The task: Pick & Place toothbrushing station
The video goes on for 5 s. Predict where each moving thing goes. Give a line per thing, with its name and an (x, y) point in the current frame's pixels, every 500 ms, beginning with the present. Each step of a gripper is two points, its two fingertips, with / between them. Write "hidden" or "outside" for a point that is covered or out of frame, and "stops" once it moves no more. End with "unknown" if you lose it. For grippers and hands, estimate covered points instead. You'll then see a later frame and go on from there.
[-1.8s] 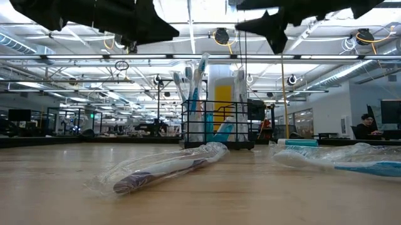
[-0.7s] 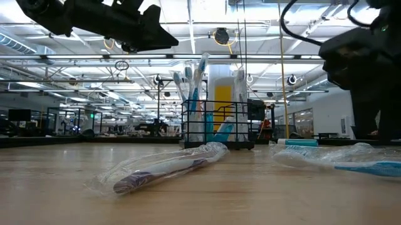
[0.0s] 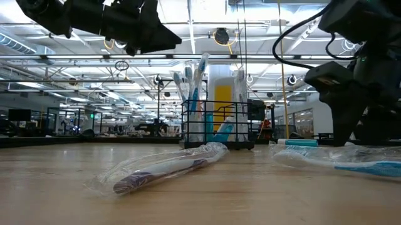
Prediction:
wrapped green toothbrush: (370, 152) (357, 150) (305, 89) (253, 28) (225, 43) (222, 76) (222, 79) (227, 86) (230, 92) (231, 94) (230, 97)
robot's left gripper: (176, 45)/(182, 40) (176, 47)/(181, 43) (175, 50)/(181, 46) (175, 51)/(181, 46) (175, 51)/(181, 47) (173, 59)/(179, 55) stops
robot's right gripper: (343, 157)/(362, 163) (332, 156)/(336, 157) (285, 116)/(285, 116) outside (223, 27)/(223, 27) (221, 63)/(221, 63) (220, 62)/(220, 62) (225, 69)/(225, 69) (228, 75)/(228, 75) (228, 77)/(229, 77) (225, 59)/(231, 58)

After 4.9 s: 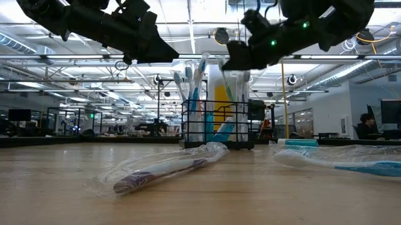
wrapped green toothbrush: (230, 93) (231, 105) (231, 105) (231, 105) (231, 105) (231, 99) (228, 89) (229, 90) (233, 101) stops
robot's right gripper: (225, 68)/(230, 68) (217, 35)/(223, 36) (215, 60)/(223, 62) (213, 73)/(220, 76) (217, 78)/(218, 78) (216, 71)/(216, 71) (210, 43)/(210, 43) (217, 57)/(217, 57) (222, 66)/(222, 66) (222, 64)/(224, 63) (225, 36)/(232, 37)

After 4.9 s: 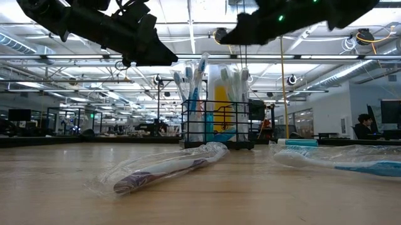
wrapped blue and white toothbrush: (347, 163) (347, 163) (349, 162) (351, 161) (342, 161) (334, 161) (328, 154) (297, 116) (266, 79) (240, 52) (233, 64)
robot's right gripper: (222, 41)/(229, 41) (262, 44)/(262, 57) (290, 117)/(284, 133) (303, 154)/(290, 168) (288, 164)/(283, 166) (249, 68)/(249, 69) (296, 94)/(291, 107) (306, 167)/(298, 176) (259, 113)/(259, 113) outside (230, 35)/(230, 35)

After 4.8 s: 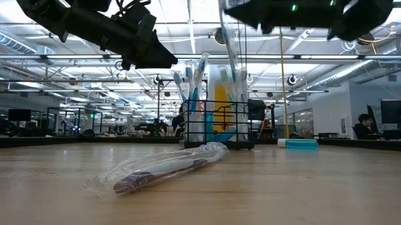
wrapped blue and white toothbrush: (231, 45) (236, 91) (239, 102) stops
wrapped purple and white toothbrush: (166, 168) (166, 168) (166, 168) (166, 168) (166, 168) (166, 168) (166, 168) (166, 168) (166, 168) (166, 168) (169, 141)
robot's left gripper: (172, 65)/(177, 61) (172, 66)/(177, 62) (171, 67)/(177, 63) (171, 67)/(177, 63) (171, 67)/(177, 63) (171, 67)/(177, 63) (182, 36)/(182, 23) (208, 18)/outside (212, 99)/(221, 85) (210, 137)/(223, 130) (193, 147)/(206, 141)
robot's right gripper: (226, 11)/(226, 11) (232, 60)/(232, 60) (241, 77)/(241, 77) (243, 87)/(244, 87) (242, 68)/(247, 69) (251, 61)/(256, 64) (259, 76)/(259, 80) (262, 74)/(261, 81) (264, 78)/(263, 85) stops

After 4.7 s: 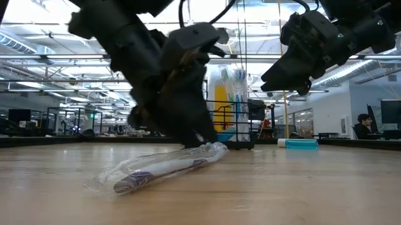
wrapped purple and white toothbrush: (166, 168) (170, 122) (175, 77) (182, 38) (187, 35) (188, 60) (189, 68) (192, 77) (194, 95) (193, 103) (193, 104)
robot's left gripper: (199, 146)/(212, 138) (193, 148)/(205, 143) (206, 111)/(207, 111) outside (191, 9)/(191, 9) (190, 36)/(190, 36) (193, 49)/(193, 49) (197, 50)/(197, 50) (197, 69)/(197, 69) (192, 88)/(193, 88) (186, 88)/(190, 89)
robot's right gripper: (264, 78)/(264, 86) (264, 78)/(264, 86) (264, 78)/(264, 87) (264, 78)/(265, 87) (264, 78)/(264, 87) (264, 78)/(264, 87) (264, 79)/(264, 87) (264, 79)/(264, 87) (264, 79)/(264, 87) (264, 79)/(264, 87) (256, 69)/(256, 76)

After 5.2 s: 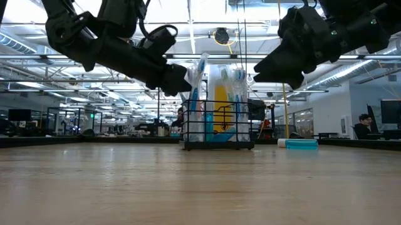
wrapped blue and white toothbrush: hidden hidden hidden hidden hidden hidden (393, 133) (369, 118) (333, 103) (299, 94) (265, 86)
robot's left gripper: (186, 85)/(192, 88) (177, 51)/(186, 53) (176, 46)/(185, 47) (176, 47)/(185, 48) (175, 48)/(185, 50) (175, 51)/(185, 53) (175, 51)/(185, 52) (182, 49)/(191, 48) (210, 43)/(209, 32) (244, 63)/(252, 47) (254, 32)/(256, 11)
robot's right gripper: (256, 68)/(257, 77) outside/(245, 11) (382, 59)/(382, 76) outside outside outside outside (377, 97)/(377, 97) (294, 62)/(294, 62) (266, 43)/(266, 43) (247, 45)/(247, 45)

